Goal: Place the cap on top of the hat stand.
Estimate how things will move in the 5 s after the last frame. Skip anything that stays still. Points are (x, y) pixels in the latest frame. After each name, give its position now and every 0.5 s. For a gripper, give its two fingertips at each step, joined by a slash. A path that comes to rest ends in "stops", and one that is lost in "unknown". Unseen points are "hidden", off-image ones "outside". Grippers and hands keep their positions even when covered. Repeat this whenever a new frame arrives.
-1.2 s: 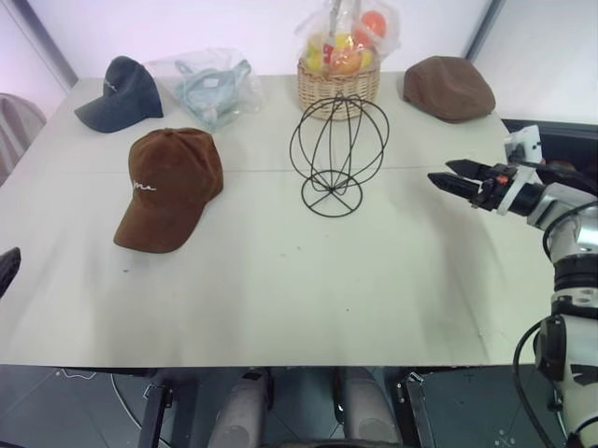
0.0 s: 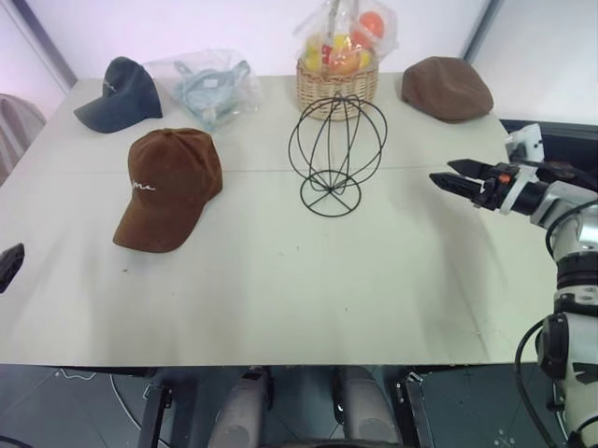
brown baseball cap: (171, 189) (171, 189) (172, 189) (178, 188) (179, 187) (180, 187) (178, 182) (167, 161) (198, 30) (320, 34) (359, 85)
left gripper: (0, 224)/(22, 244) (0, 229)/(32, 251) (3, 231)/(42, 258) (36, 224)/(72, 260) (82, 225)/(104, 253) (128, 227)/(135, 245) (162, 222)/(158, 233) (149, 195)/(146, 202) (187, 67)/(184, 76) (308, 67)/(305, 76) (351, 125)/(348, 133)
right gripper: (447, 163)/(429, 175) (418, 185)/(410, 208) (386, 205)/(388, 237) (376, 196)/(375, 223) (378, 192)/(376, 219) (381, 188)/(378, 214) (383, 185)/(379, 211) (384, 184)/(379, 211) (414, 164)/(406, 190) (444, 149)/(433, 174) (470, 140)/(459, 164)

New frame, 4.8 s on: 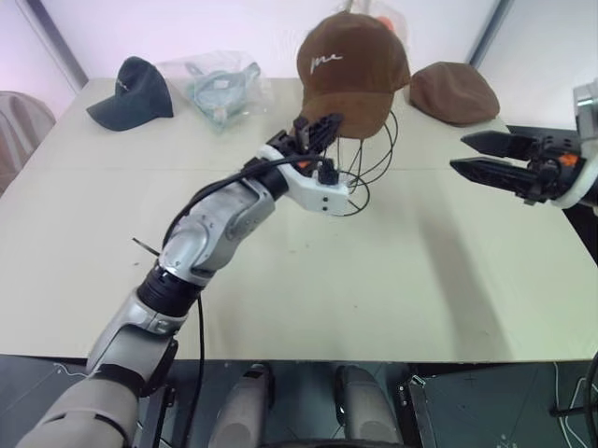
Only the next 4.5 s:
brown baseball cap: (352, 75) (367, 97) (380, 99) (392, 85) (373, 103) (359, 127) (359, 135) (355, 134) (352, 128) (349, 122)
left gripper: (342, 115)/(339, 123) (363, 137)/(360, 144) (377, 141)/(373, 148) (385, 131)/(381, 139) (369, 144)/(366, 153) (358, 161)/(355, 169) (372, 167)/(362, 186) (358, 147)/(349, 183) (283, 106)/(302, 143) (207, 65)/(256, 103)
right gripper: (460, 139)/(449, 163) (479, 142)/(468, 165) (476, 143)/(463, 166) (461, 142)/(450, 164) (449, 138)/(438, 159) stops

